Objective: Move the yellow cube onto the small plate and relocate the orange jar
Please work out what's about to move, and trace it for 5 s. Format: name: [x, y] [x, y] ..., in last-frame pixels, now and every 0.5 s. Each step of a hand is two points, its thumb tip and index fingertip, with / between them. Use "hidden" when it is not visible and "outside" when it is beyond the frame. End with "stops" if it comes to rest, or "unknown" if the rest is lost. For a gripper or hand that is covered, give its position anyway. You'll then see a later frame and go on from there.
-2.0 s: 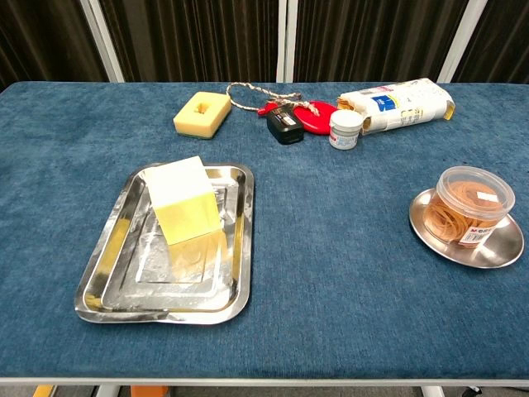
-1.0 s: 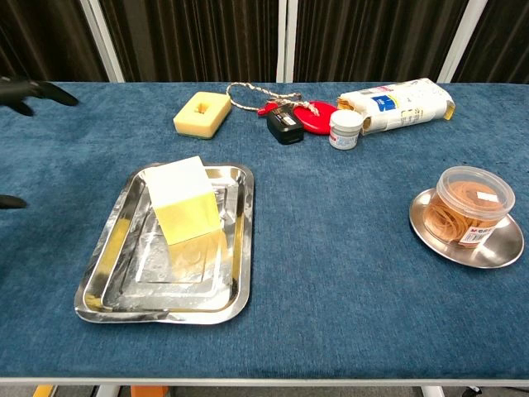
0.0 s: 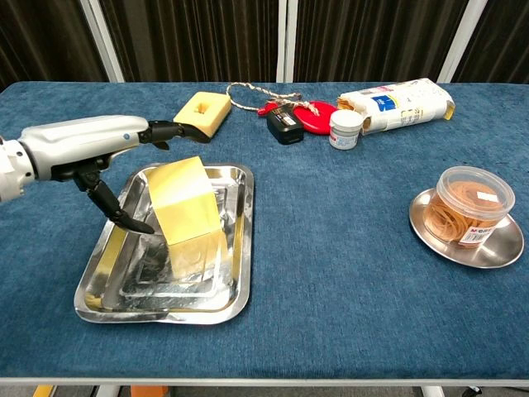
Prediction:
yellow cube: [184, 200] [184, 200] [188, 203] [225, 198] [300, 229] [336, 247] [348, 243] [343, 235] [338, 237] stops
left robot hand: [154, 232]/[210, 140] [172, 246]/[240, 165] [189, 233]/[245, 168] [229, 229]/[279, 168] [305, 265]/[359, 196] [342, 285]/[398, 217] [350, 280]/[411, 206] [326, 255]/[395, 169] [210, 180]/[274, 88] [4, 138]/[40, 41] outside

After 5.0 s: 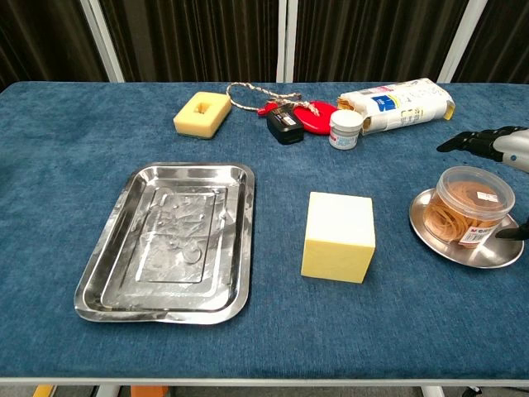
yellow cube: [338, 237] [338, 237] [338, 237] [338, 237] [338, 237] [338, 237] [338, 237] [338, 237] [364, 206] [443, 184] [485, 196]
clear jar of orange rubber bands: [468, 207] [469, 208] [446, 162] [354, 153] [295, 162] stops
right robot hand: [496, 236]/[437, 150] [478, 241]/[424, 161] [451, 196]/[407, 128] [364, 183]/[318, 123] [308, 194]/[257, 131] [318, 160]/[256, 71] [374, 254]/[288, 155] [353, 262]/[282, 171] [368, 233]/[307, 138] [441, 208]/[389, 113] [481, 217]/[433, 127]

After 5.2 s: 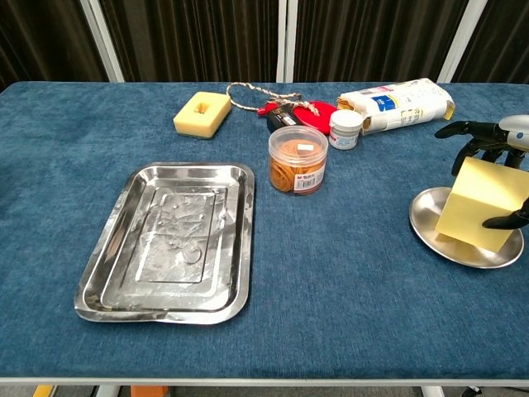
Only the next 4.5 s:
yellow cube: [485, 204] [476, 212] stops
clear jar of orange rubber bands: [298, 160] [298, 160] [298, 160] [298, 160] [298, 160] [297, 162] [288, 157] [235, 134] [162, 162] [161, 191]
left robot hand: outside outside [94, 180]/[137, 92] [217, 186]/[259, 110] [270, 183]/[316, 113] [287, 183]/[330, 125] [285, 177]/[321, 132] [230, 156]/[269, 107] [160, 186]/[197, 130] [160, 217]/[195, 158]
right robot hand: [483, 224]/[435, 136] [492, 232]/[436, 137] outside outside outside outside outside outside outside outside

